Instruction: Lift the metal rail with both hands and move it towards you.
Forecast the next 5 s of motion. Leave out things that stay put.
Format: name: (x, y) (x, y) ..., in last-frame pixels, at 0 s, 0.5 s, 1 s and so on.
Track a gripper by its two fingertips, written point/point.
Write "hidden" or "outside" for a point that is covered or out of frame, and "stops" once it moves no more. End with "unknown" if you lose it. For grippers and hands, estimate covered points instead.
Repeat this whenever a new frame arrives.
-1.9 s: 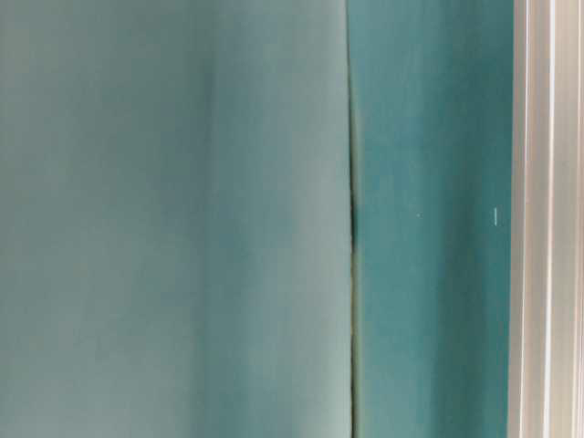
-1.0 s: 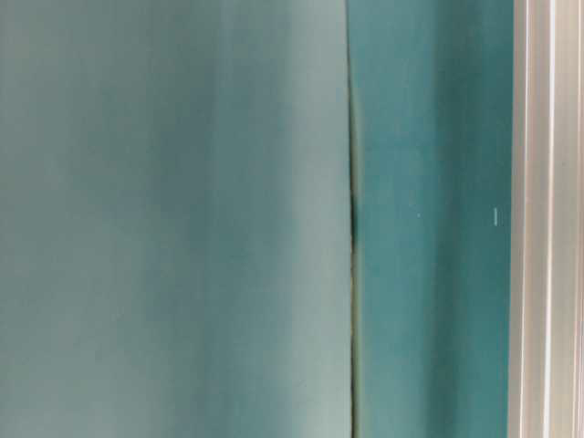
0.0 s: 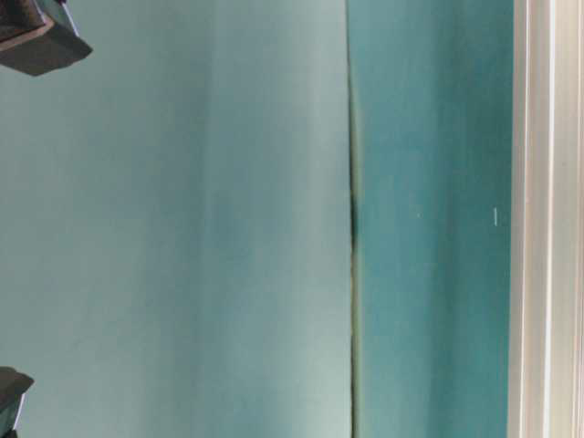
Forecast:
silver metal rail: (564, 221) (564, 221) (564, 221) (564, 221) (564, 221) (564, 221) (561, 221) (543, 221) (525, 221) (315, 216) (56, 209)

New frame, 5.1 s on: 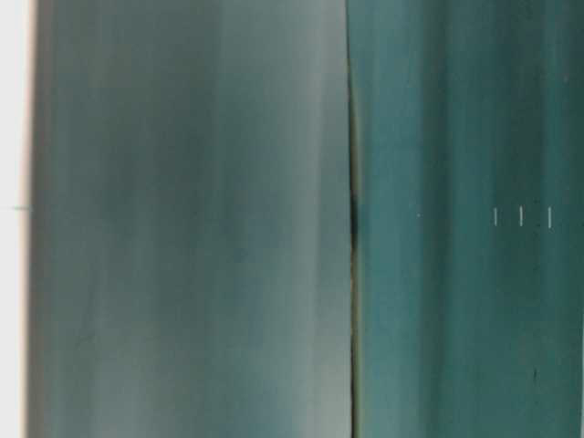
silver metal rail: (0, 208) hidden hidden (47, 201) (287, 200) (416, 212) (485, 221) (497, 222) (507, 222) (515, 221) (519, 219)
left gripper: outside outside outside outside (339, 436)/(302, 427) (462, 436)/(425, 436) (530, 436)/(488, 436) (540, 436)/(498, 436) (548, 436)/(504, 436) (558, 436)/(511, 436) (562, 436)/(513, 436)

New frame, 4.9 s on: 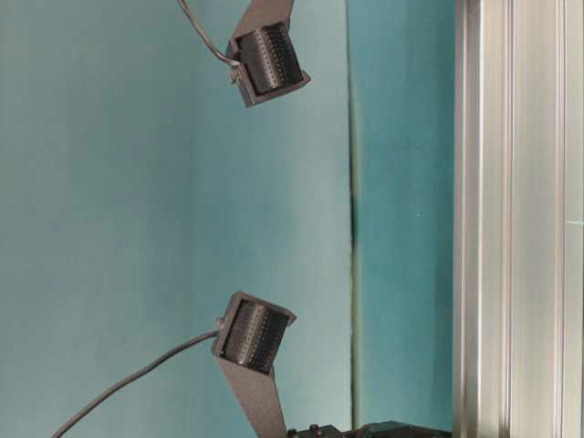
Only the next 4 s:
left gripper: (561, 436)/(513, 436) (564, 436)/(515, 436) (566, 436)/(516, 436) (572, 436)/(514, 431) (579, 436)/(511, 423) (556, 436)/(493, 424) (525, 436)/(470, 427) (276, 436)/(256, 413) (163, 436)/(160, 421)
right gripper: outside outside outside outside outside outside (525, 0)/(474, 6) (289, 0)/(267, 11) outside

